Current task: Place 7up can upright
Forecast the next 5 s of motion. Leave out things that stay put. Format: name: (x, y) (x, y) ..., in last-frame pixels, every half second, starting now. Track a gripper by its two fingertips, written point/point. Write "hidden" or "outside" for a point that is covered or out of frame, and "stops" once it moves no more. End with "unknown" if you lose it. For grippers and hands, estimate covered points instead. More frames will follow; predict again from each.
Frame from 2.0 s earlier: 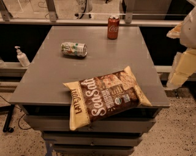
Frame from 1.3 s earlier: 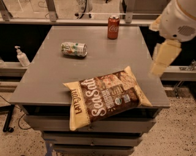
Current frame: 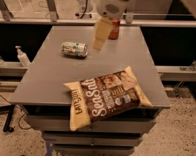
white and green 7up can: (74, 49) (74, 49) (74, 49) (74, 49) (74, 49) (74, 49) (76, 48) (75, 47) (73, 46) (75, 39) (79, 35)
robot gripper with yellow fingers: (96, 51)/(100, 22) (72, 49)/(80, 24) (62, 52)/(70, 29) (61, 56)/(67, 34) (63, 57)/(68, 37) (66, 58)/(69, 38) (69, 55)/(70, 41) (68, 52)/(70, 41) (66, 51)/(68, 40) (67, 44)/(69, 33) (71, 37)/(73, 28)

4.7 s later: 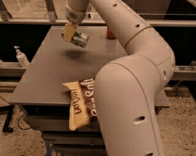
white and green 7up can: (75, 37) (80, 33) (86, 31) (91, 29) (95, 30) (99, 32) (102, 32) (110, 33) (116, 36) (120, 39) (119, 42)
robot gripper with yellow fingers: (67, 41)/(70, 31) (73, 35)/(75, 26) (79, 32)/(81, 23) (85, 30)/(88, 20) (90, 31)/(93, 20) (94, 33)/(97, 22) (97, 33)/(101, 22) (106, 33)/(111, 23) (112, 35)/(116, 25) (115, 38)/(120, 29) (115, 42)/(119, 32)

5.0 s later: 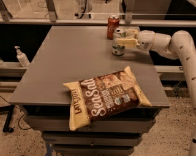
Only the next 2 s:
robot gripper with yellow fingers: (115, 42)/(119, 32) (114, 43)/(118, 32) (114, 47)/(119, 31) (117, 52)/(123, 28) (126, 54)/(132, 23)

